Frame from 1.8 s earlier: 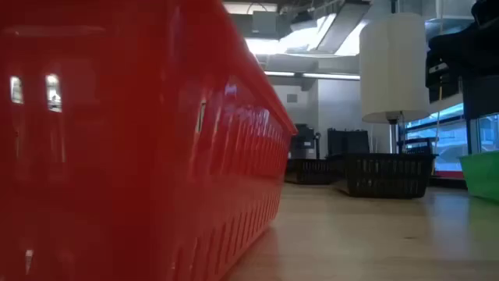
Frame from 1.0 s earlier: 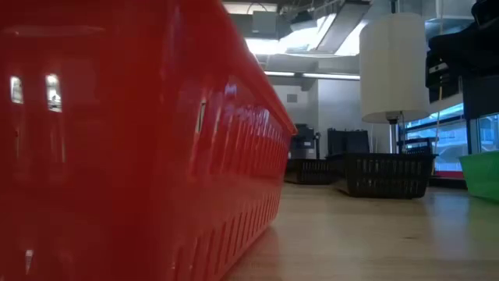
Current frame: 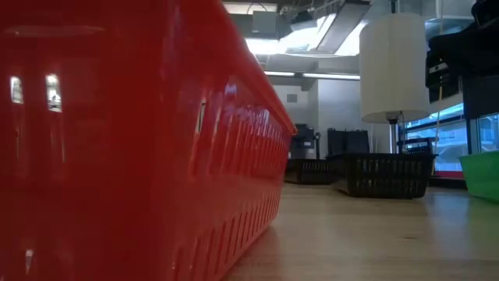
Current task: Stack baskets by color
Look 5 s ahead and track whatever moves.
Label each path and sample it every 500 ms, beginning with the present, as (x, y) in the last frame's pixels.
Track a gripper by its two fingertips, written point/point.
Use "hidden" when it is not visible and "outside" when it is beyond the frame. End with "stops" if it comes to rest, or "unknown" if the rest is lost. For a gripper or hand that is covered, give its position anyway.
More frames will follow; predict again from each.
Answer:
robot's left gripper: (50, 15)/(50, 15) outside outside outside outside (116, 13)/(117, 4) (111, 60)/(105, 54) (92, 122)/(83, 122) (92, 147)/(85, 149) (98, 150)/(95, 150) (97, 166)/(95, 167)

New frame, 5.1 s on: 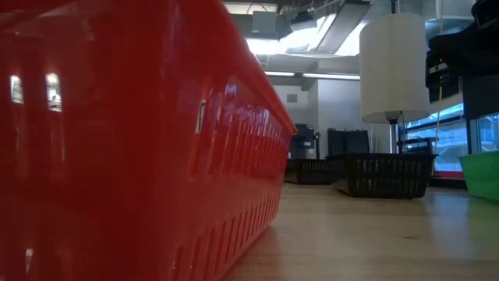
robot's left gripper: (95, 170)/(92, 172) (118, 145)/(118, 145) (151, 87)/(151, 87) (121, 98)/(121, 98) (106, 109)/(106, 109) (105, 119)/(105, 119) (110, 124)/(110, 124) (112, 125)/(113, 125) (111, 127)/(113, 128) (132, 84)/(135, 84) (137, 54)/(139, 51)
robot's right gripper: (433, 42)/(431, 43) (433, 42)/(431, 43) (433, 42)/(431, 43) (433, 42)/(431, 43) (433, 42)/(431, 43) (433, 42)/(431, 43) (433, 42)/(431, 43) (433, 42)/(431, 43) (433, 42)/(431, 43) (433, 42)/(431, 43) (433, 28)/(431, 30)

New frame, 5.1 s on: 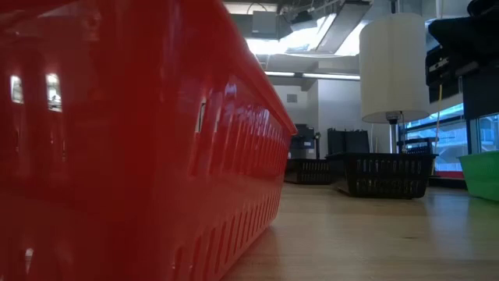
green plastic basket: (497, 176) (497, 176) (497, 176) (497, 176) (497, 176) (497, 176) (496, 176) (495, 176) (489, 166) (447, 120) (383, 66)
robot's left gripper: (135, 50)/(138, 46) (135, 38)/(137, 35) (128, 36)/(129, 33) (125, 35)/(125, 33) (125, 35)/(125, 33) (125, 34)/(126, 32) (125, 34)/(126, 32) (125, 34)/(126, 32) (124, 35)/(124, 33) (125, 33)/(123, 31) outside
robot's right gripper: (433, 25)/(431, 27) (426, 1)/(426, 1) (449, 3)/(448, 3) (486, 1)/(481, 11) outside outside outside outside outside (460, 96)/(460, 96) (401, 55)/(401, 55)

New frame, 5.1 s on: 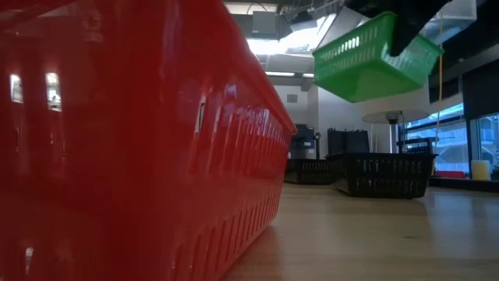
green plastic basket: (375, 59) (340, 59) (336, 55) (334, 55) (339, 58) (345, 62) (352, 66) (349, 66) (346, 65) (342, 62) (333, 64)
robot's left gripper: outside outside (214, 2)/(211, 2) (215, 6)/(213, 5) outside (275, 23)/(270, 27) (300, 36)/(295, 41) (302, 41)/(299, 44) (306, 55)/(302, 57) (304, 67)/(302, 68) (295, 77)/(295, 77)
robot's right gripper: (395, 56)/(395, 56) (360, 56)/(360, 56) (353, 53)/(353, 53) (351, 52)/(351, 52) (347, 47)/(347, 47) (376, 63)/(376, 63) (388, 63)/(388, 63) (386, 62)/(386, 62) (380, 60)/(380, 60) (379, 60)/(379, 60) (370, 58)/(367, 58)

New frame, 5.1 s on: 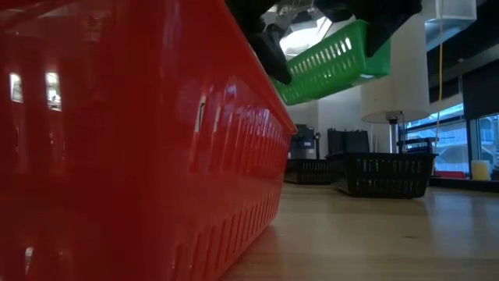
green plastic basket: (331, 64) (331, 55) (305, 70) hidden hidden hidden hidden hidden hidden hidden hidden
robot's left gripper: (291, 82)/(291, 82) (294, 62)/(294, 62) (274, 73)/(274, 73) (237, 66)/(237, 66) (164, 56)/(164, 56) (108, 69)/(108, 69) (85, 101)/(85, 101) (87, 106)/(87, 106) (103, 106)/(102, 105) (119, 107)/(113, 106) (120, 81)/(117, 77)
robot's right gripper: (367, 57)/(363, 57) (369, 55)/(362, 56) (360, 48)/(340, 49) outside outside outside outside outside outside outside outside

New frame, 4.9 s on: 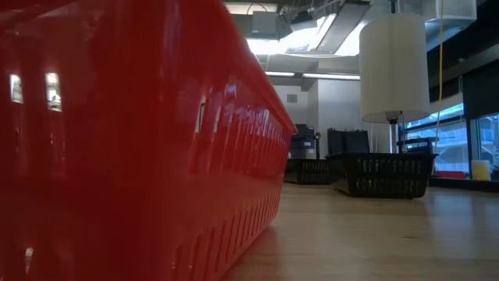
black plastic basket: (381, 175) (381, 175) (381, 175) (381, 175) (374, 175) (353, 161) (329, 143) (304, 125) (306, 160) (302, 162) (302, 169)
robot's left gripper: (118, 89)/(115, 85) (155, 41)/(152, 38) (167, 21)/(164, 17) (167, 22)/(165, 19) (167, 22)/(165, 19) (167, 22)/(165, 19) (168, 23)/(165, 20) stops
robot's right gripper: outside (389, 7)/(378, 20) (414, 99)/(399, 106) (419, 146)/(404, 150) (405, 179)/(394, 177) (370, 148)/(369, 148) (323, 105)/(323, 105) (318, 126)/(318, 126) (320, 158)/(320, 158) (316, 146)/(311, 144) (287, 113)/(284, 111)

